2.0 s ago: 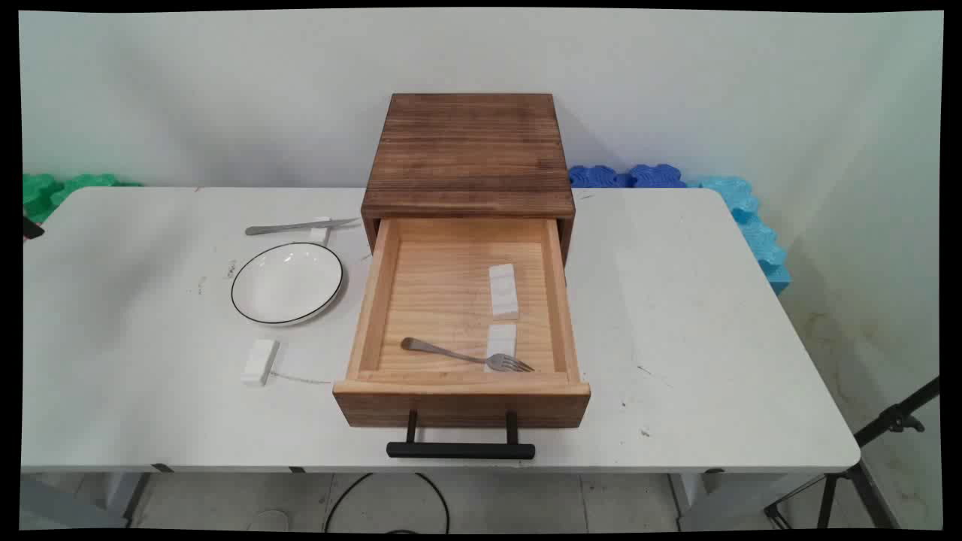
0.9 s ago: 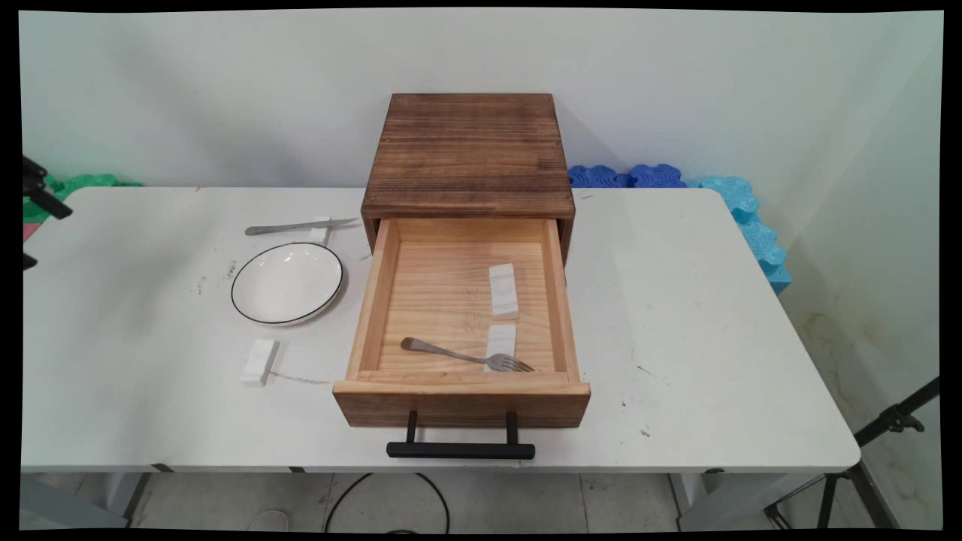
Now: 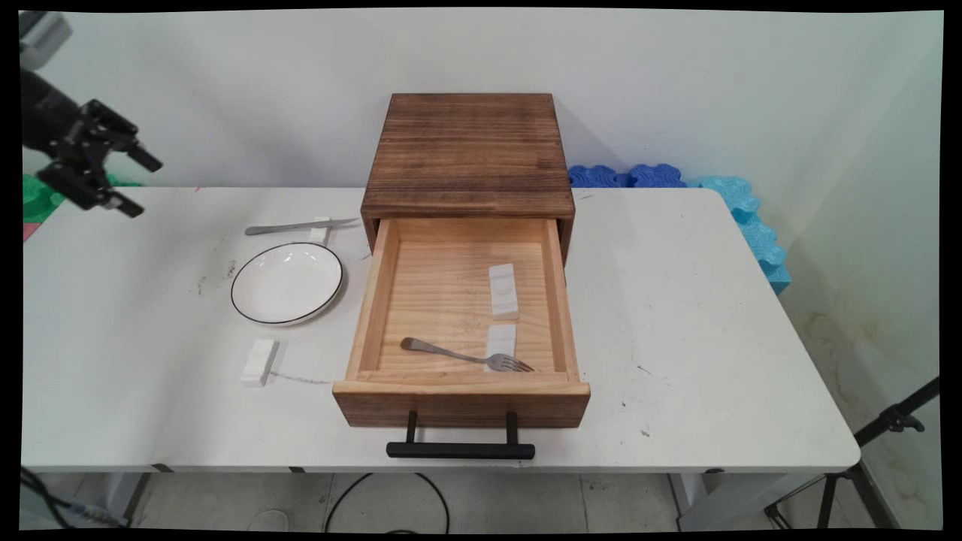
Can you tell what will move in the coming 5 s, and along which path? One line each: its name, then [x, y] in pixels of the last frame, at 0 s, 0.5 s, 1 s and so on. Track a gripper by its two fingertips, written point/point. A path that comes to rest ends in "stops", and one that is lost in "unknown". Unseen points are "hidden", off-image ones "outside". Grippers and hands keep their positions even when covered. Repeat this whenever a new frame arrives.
black robot gripper: [159, 167]/[140, 212] [196, 163]/[178, 206] [230, 161]/[214, 202] [257, 170]/[242, 210] [279, 179]/[266, 217] [290, 187]/[277, 223] [299, 194]/[287, 229] [302, 198]/[292, 232] [305, 211]/[298, 228] [304, 220]/[300, 227] [300, 220]/[295, 226]

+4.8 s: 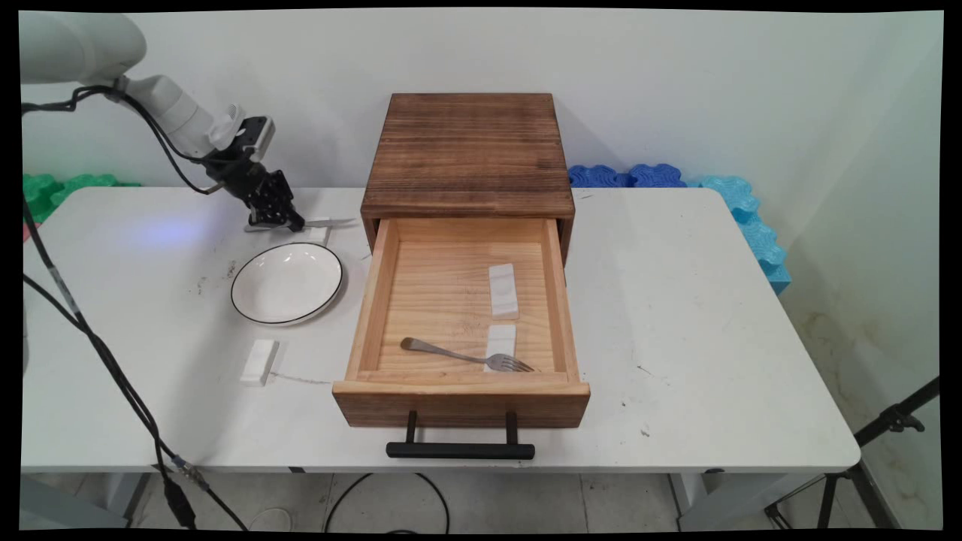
silver table knife: [299, 224] [292, 218] [282, 212] [264, 203] [242, 195] [230, 189] [223, 185] [240, 184] [281, 191] [330, 200] [380, 209]
black robot gripper: [302, 222]/[298, 228] [296, 216]/[291, 223] [286, 209]/[282, 216] [268, 201]/[264, 208] [247, 192]/[241, 199] [235, 186]/[228, 194] [227, 182]/[220, 190] [244, 182]/[236, 191] [284, 189]/[278, 199] [333, 197]/[328, 207] [383, 204]/[377, 215]

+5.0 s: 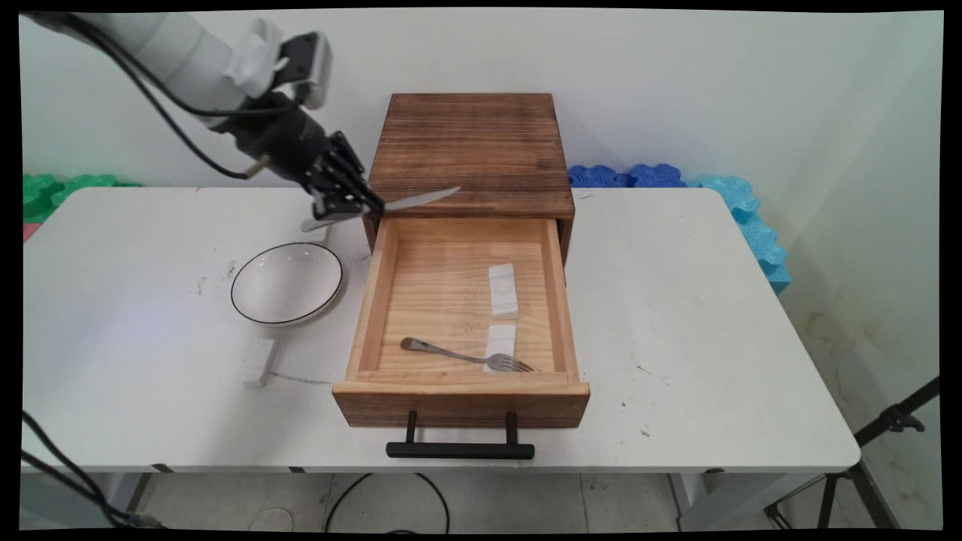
silver table knife: [380, 209] [420, 222] [439, 236] [460, 247] [475, 255] [479, 263] [481, 269] [479, 277] [476, 280] [472, 283] [467, 284]
black robot gripper: [383, 204]/[377, 215] [421, 218]/[417, 229] [445, 231]/[440, 242] [464, 244]/[459, 254] [478, 252]/[473, 263] [484, 260]/[479, 270] [484, 266]/[479, 277] [482, 272]/[478, 283] [479, 277]/[475, 287] [475, 280]/[470, 290] [470, 281]/[466, 292]

